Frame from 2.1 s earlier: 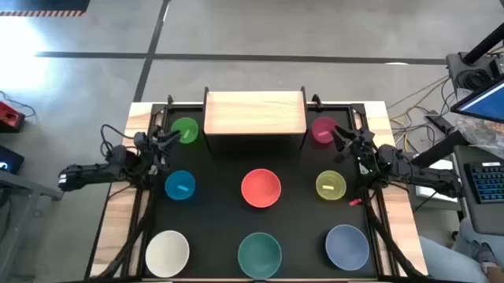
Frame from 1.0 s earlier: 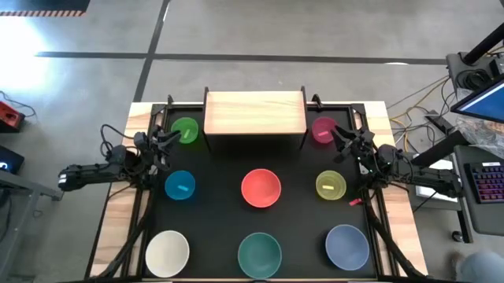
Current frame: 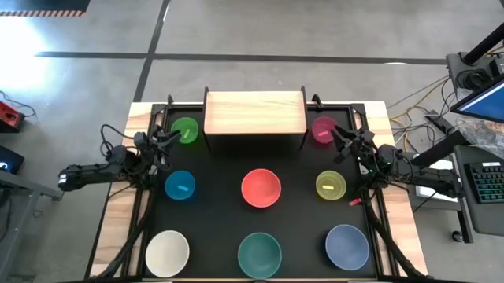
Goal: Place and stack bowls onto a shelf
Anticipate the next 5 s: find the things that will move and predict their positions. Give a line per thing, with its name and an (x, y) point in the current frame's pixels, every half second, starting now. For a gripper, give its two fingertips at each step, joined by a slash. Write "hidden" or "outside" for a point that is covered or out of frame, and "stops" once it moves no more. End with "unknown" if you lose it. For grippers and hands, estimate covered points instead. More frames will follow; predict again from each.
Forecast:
left gripper: (180, 131)/(181, 135) (180, 131)/(181, 135) (180, 131)/(181, 135) (180, 131)/(181, 135) (180, 131)/(181, 135) (180, 131)/(181, 135) (181, 137)/(182, 139) (194, 143)/(195, 145) (213, 161)/(212, 164) (222, 178)/(221, 183) (237, 183)/(235, 193)

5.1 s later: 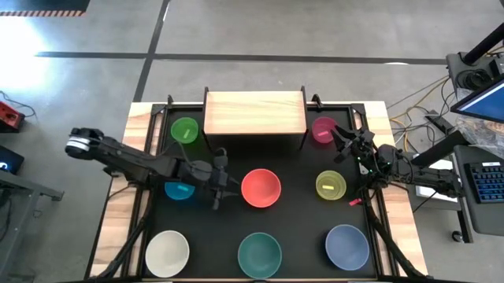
red bowl: (261, 188) (261, 187) (261, 187) (261, 182) (260, 166) (245, 132) (231, 110) (225, 104) stops
left gripper: (240, 184)/(238, 195) (246, 187)/(243, 197) (251, 191)/(248, 198) (251, 189)/(248, 193) (249, 174)/(246, 179) (236, 142)/(233, 147) (224, 122)/(221, 127) (221, 115)/(217, 123) (226, 115)/(221, 127) (236, 140)/(230, 153) (237, 181)/(230, 193)

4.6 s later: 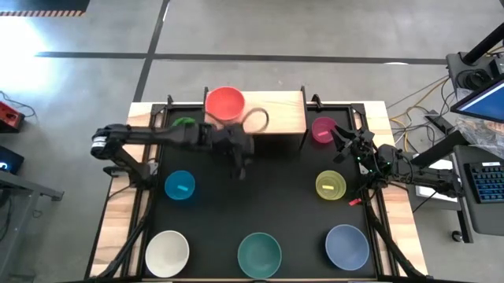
left gripper: (239, 146)/(232, 159) (237, 189)/(229, 201) (240, 189)/(232, 204) (243, 189)/(235, 207) (244, 189)/(237, 206) (243, 185)/(236, 202) (241, 183)/(235, 200) stops
right gripper: (331, 131)/(335, 126) (331, 131)/(335, 126) (331, 131)/(335, 126) (332, 130)/(335, 126) (332, 130)/(336, 126) (334, 129)/(337, 125) (335, 130)/(337, 127) (335, 149)/(336, 145) (332, 165)/(333, 161) (330, 183)/(331, 178) (332, 209)/(331, 202)

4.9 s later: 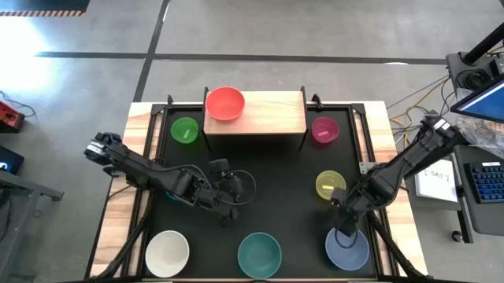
blue bowl: (347, 247) (347, 247) (347, 247) (341, 250) (319, 236) (289, 198) (269, 167) (259, 160) (255, 161) (255, 168) (258, 177)
left gripper: (241, 180)/(236, 197) (243, 182)/(238, 200) (245, 185)/(240, 202) (246, 186)/(240, 203) (246, 186)/(240, 204) (244, 180)/(244, 197) (242, 164)/(250, 183) (240, 151)/(252, 172) (239, 150)/(251, 169) (242, 161)/(247, 169) (243, 171)/(247, 175)
right gripper: (332, 207)/(331, 199) (333, 220)/(330, 213) (335, 232)/(329, 226) (333, 237)/(328, 233) (322, 222)/(322, 218) (299, 191)/(302, 186) (280, 167)/(284, 162) (271, 160)/(275, 156) (267, 161)/(272, 156) (263, 167)/(271, 153) (267, 176)/(270, 158)

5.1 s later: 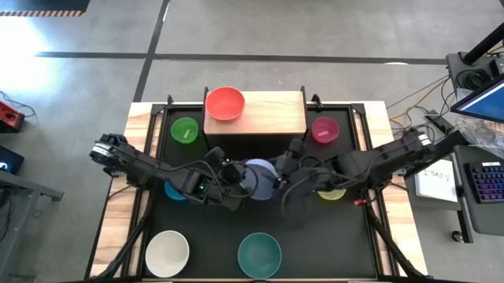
blue bowl: (258, 179) (248, 151) (233, 115) (225, 97) (222, 96) (223, 99) stops
left gripper: (243, 173)/(247, 177) (234, 149)/(237, 153) (217, 115)/(221, 118) (208, 99)/(212, 102) (204, 97)/(209, 101) (202, 100)/(212, 99) (202, 109)/(215, 104) (202, 130)/(216, 124) (201, 147)/(215, 140) (200, 159)/(215, 152) (200, 170)/(215, 164)
right gripper: (269, 178)/(269, 160) (282, 167)/(287, 153) (284, 167)/(290, 154) (284, 168)/(290, 155) (284, 170)/(290, 158) (285, 171)/(290, 159) (285, 179)/(290, 166) (285, 204)/(285, 189) (277, 229)/(277, 213) (273, 237)/(273, 224) (270, 242)/(271, 232)

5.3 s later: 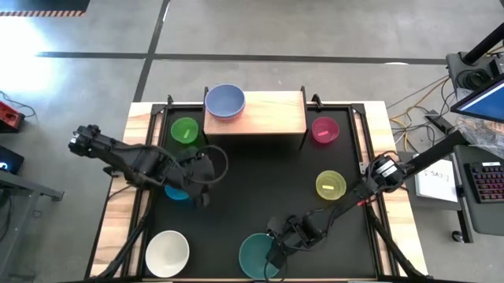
teal bowl: (261, 256) (263, 250) (254, 209) (247, 165) (240, 153) (233, 160) (232, 168) (235, 171) (233, 153) (230, 132) (226, 110)
left gripper: (199, 177)/(215, 171) (205, 193)/(220, 185) (209, 179)/(223, 186) (213, 157)/(227, 172) (220, 145)/(229, 167) (222, 146)/(229, 165) (221, 160)/(224, 165) (221, 163)/(224, 167) (217, 149)/(220, 153) (213, 127)/(217, 131) (210, 105)/(214, 109)
right gripper: (268, 244)/(269, 237) (269, 234)/(272, 230) (261, 198)/(265, 193) (257, 160)/(261, 154) (251, 153)/(256, 146) (244, 157)/(249, 151) (240, 168)/(243, 152) (249, 173)/(250, 155) (272, 167)/(272, 152) (282, 168)/(282, 152) (291, 168)/(292, 153)

